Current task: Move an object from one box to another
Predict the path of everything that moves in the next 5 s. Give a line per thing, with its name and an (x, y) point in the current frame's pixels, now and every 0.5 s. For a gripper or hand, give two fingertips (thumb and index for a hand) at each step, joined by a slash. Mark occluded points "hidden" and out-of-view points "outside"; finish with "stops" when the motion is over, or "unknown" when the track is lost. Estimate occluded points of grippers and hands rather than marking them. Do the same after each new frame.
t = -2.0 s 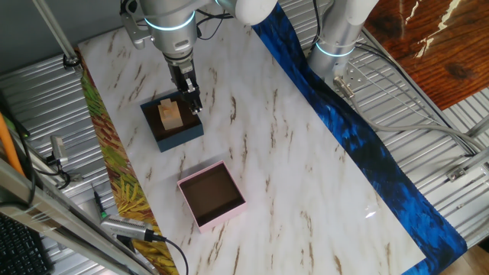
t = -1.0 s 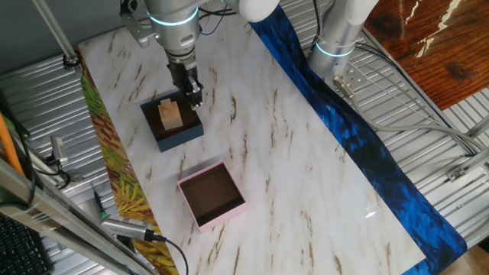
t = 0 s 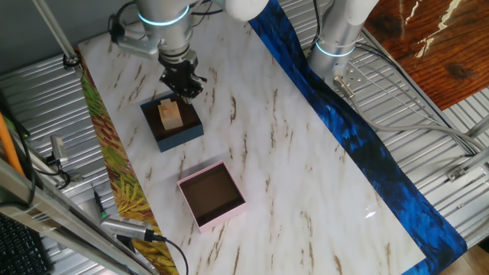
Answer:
gripper: (188, 101)/(188, 101) (189, 100)/(189, 100) (189, 100)/(189, 100) (189, 100)/(189, 100) (189, 100)/(189, 100) (188, 99)/(188, 99) (184, 89)/(179, 90) (174, 88)/(163, 91) (172, 88)/(159, 92) stops

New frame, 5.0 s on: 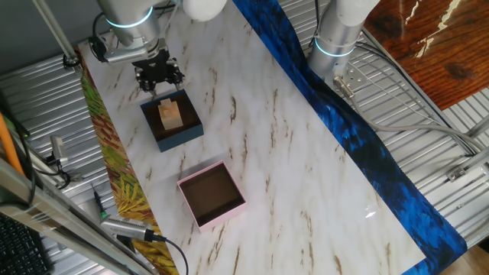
gripper: (173, 90)/(159, 93) (173, 90)/(159, 94) (173, 90)/(159, 94) (173, 90)/(159, 94) (174, 85)/(155, 90) (169, 87)/(162, 88) (170, 89)/(158, 92) (171, 96)/(159, 99) stops

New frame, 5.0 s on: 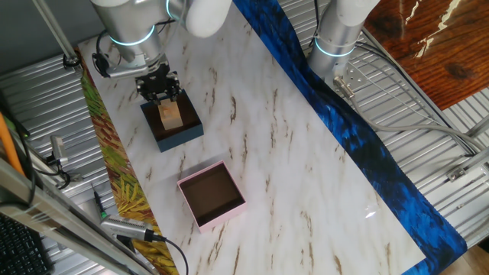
small wooden cube: (167, 105) (167, 105) (167, 105) (167, 105) (167, 105) (167, 104) (164, 96) (164, 91) stops
gripper: (172, 100)/(159, 103) (175, 100)/(160, 102) (176, 101)/(158, 105) (176, 102)/(158, 106) (175, 104)/(160, 108) (172, 104)/(163, 105) (168, 95)/(159, 97) (169, 90)/(160, 91) stops

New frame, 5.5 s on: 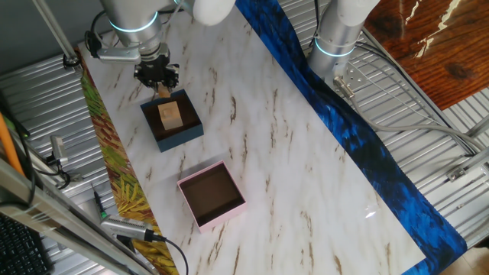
small wooden cube: (164, 91) (164, 91) (164, 92) (164, 96) (167, 114) (173, 130) (173, 132) (178, 145) (185, 164) (191, 180) (197, 181)
gripper: (168, 90)/(159, 90) (168, 90)/(159, 91) (168, 90)/(159, 91) (168, 92)/(159, 93) (172, 118)/(163, 119) (178, 130)/(169, 130) (178, 129)/(168, 130) (183, 148)/(173, 150) (195, 177)/(186, 178) (196, 178)/(187, 178) (202, 180)/(192, 181)

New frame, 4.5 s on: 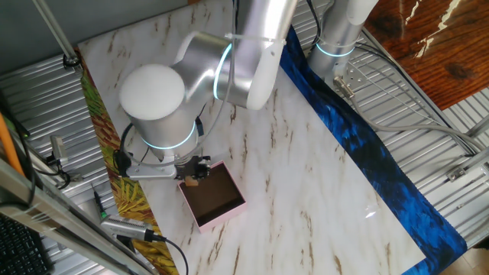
small wooden cube: (191, 180) (197, 181) (207, 183) (209, 181) (209, 177) (209, 175) (209, 177) (212, 176) (212, 177) (212, 179) (212, 183)
large wooden block: hidden hidden hidden hidden (461, 60) (442, 59) (423, 57) (416, 53) stops
human hand: outside outside outside outside (471, 58)/(455, 65) (453, 58)/(438, 65) (434, 57)/(419, 62) (428, 55)/(417, 60) (455, 53)/(442, 60) outside outside
gripper: (196, 178)/(187, 178) (201, 179)/(191, 180) (214, 182)/(204, 184) (213, 179)/(204, 181) (213, 172)/(204, 175) (213, 174)/(204, 175) (214, 175)/(205, 177) (217, 174)/(208, 176) stops

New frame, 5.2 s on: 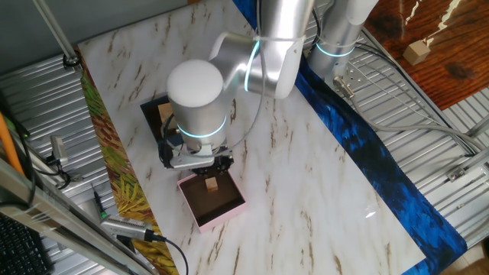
gripper: (219, 172)/(208, 174) (213, 162)/(212, 162) (212, 162)/(212, 162) (209, 157)/(209, 157) (191, 139)/(191, 139) (184, 130)/(184, 130) (183, 130)/(183, 130) (166, 116)/(163, 116) (169, 110)/(153, 116) (171, 107)/(153, 114) (177, 106)/(159, 112)

